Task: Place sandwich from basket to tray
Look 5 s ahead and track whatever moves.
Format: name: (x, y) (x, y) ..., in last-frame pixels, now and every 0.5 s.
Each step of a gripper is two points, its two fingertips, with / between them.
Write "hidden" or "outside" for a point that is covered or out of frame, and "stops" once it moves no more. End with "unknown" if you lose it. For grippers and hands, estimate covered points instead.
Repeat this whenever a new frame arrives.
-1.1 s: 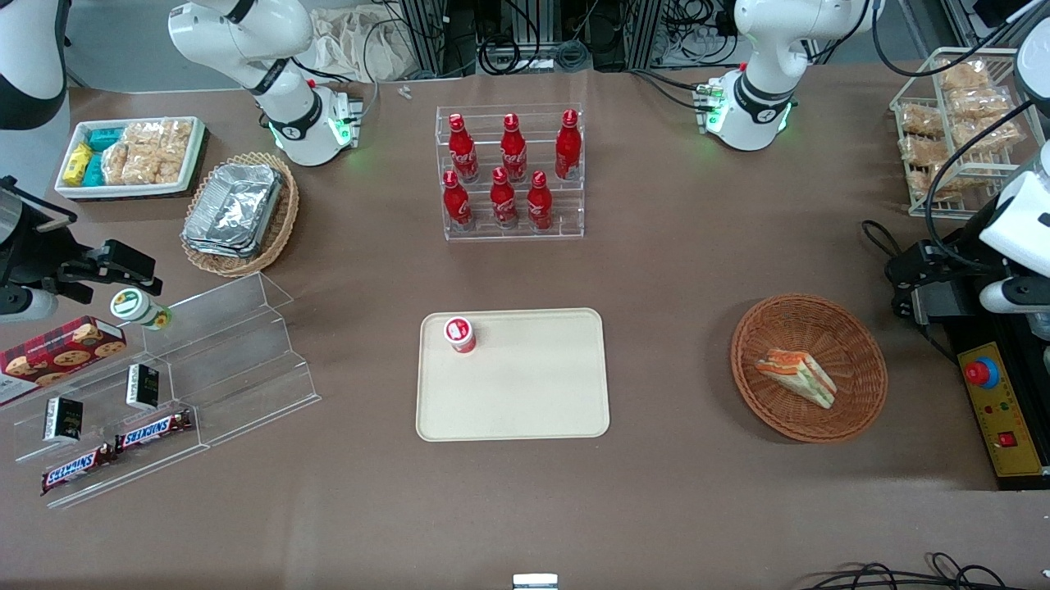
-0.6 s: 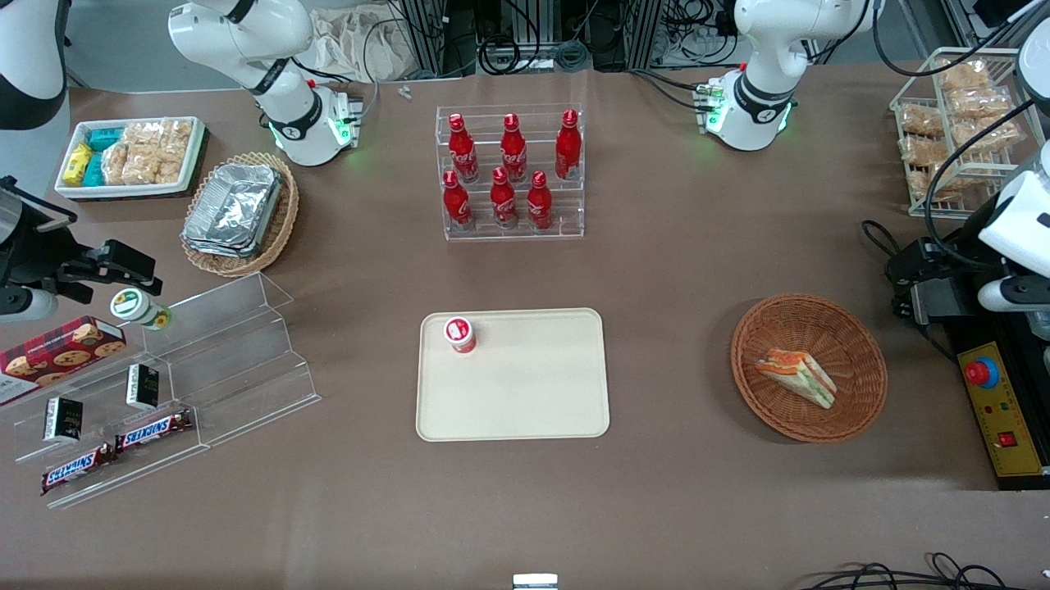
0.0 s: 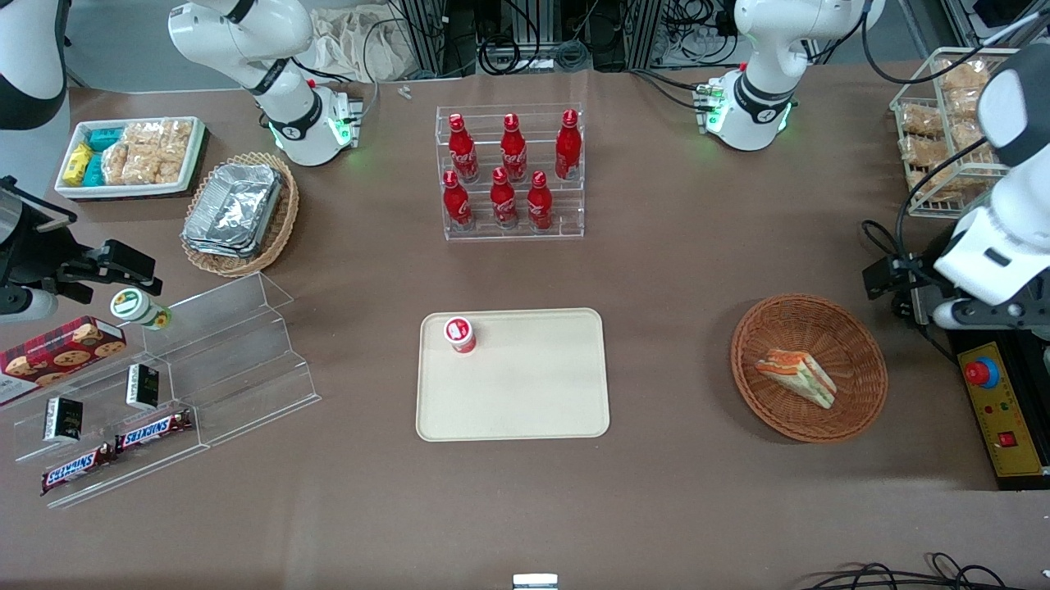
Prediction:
wrapped triangular sandwich: (797, 377) (797, 377) (797, 377) (797, 377) (797, 377) (803, 371) (815, 356) (835, 308) (783, 294) (711, 314) (640, 334)
gripper: (868, 295)/(934, 294) (858, 325)/(910, 318) (833, 365)/(869, 338) (810, 387)/(832, 350) (800, 391)/(820, 354) (800, 389)/(814, 363) (821, 365)/(824, 358) (845, 316)/(849, 309) (785, 295)/(792, 291) (693, 298)/(701, 296) (629, 314)/(637, 314)

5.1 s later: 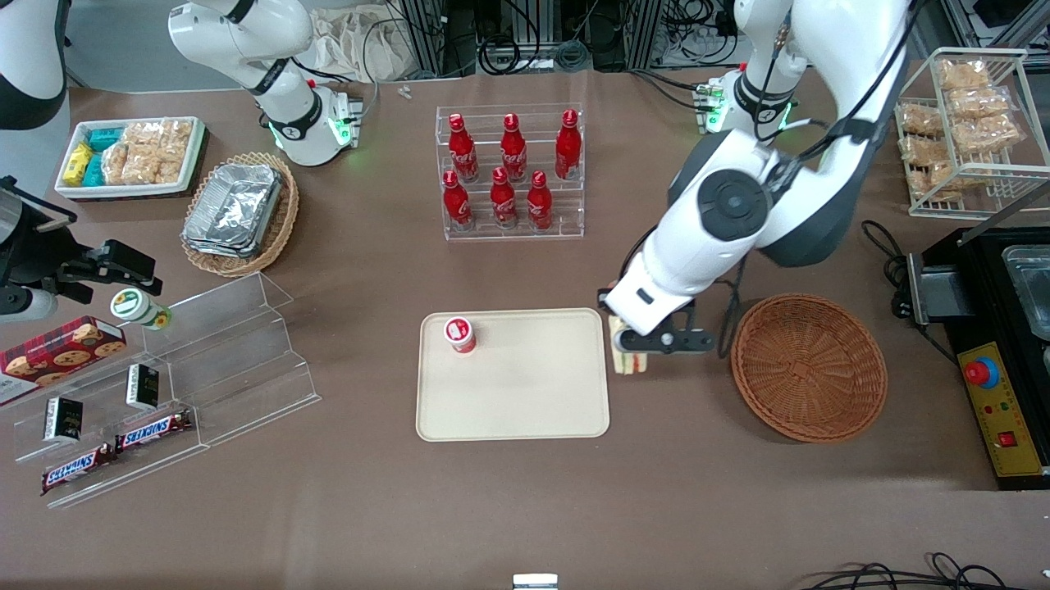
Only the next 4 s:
wrapped triangular sandwich: (628, 338) (612, 347) (595, 357) (578, 367) stops
gripper: (620, 320)/(627, 320) (588, 349)/(594, 349) (577, 361)/(584, 361) (567, 358)/(586, 359) (574, 353)/(620, 351) (665, 322)/(722, 318) (781, 295)/(848, 295) (839, 283)/(910, 277) (881, 288)/(950, 281)

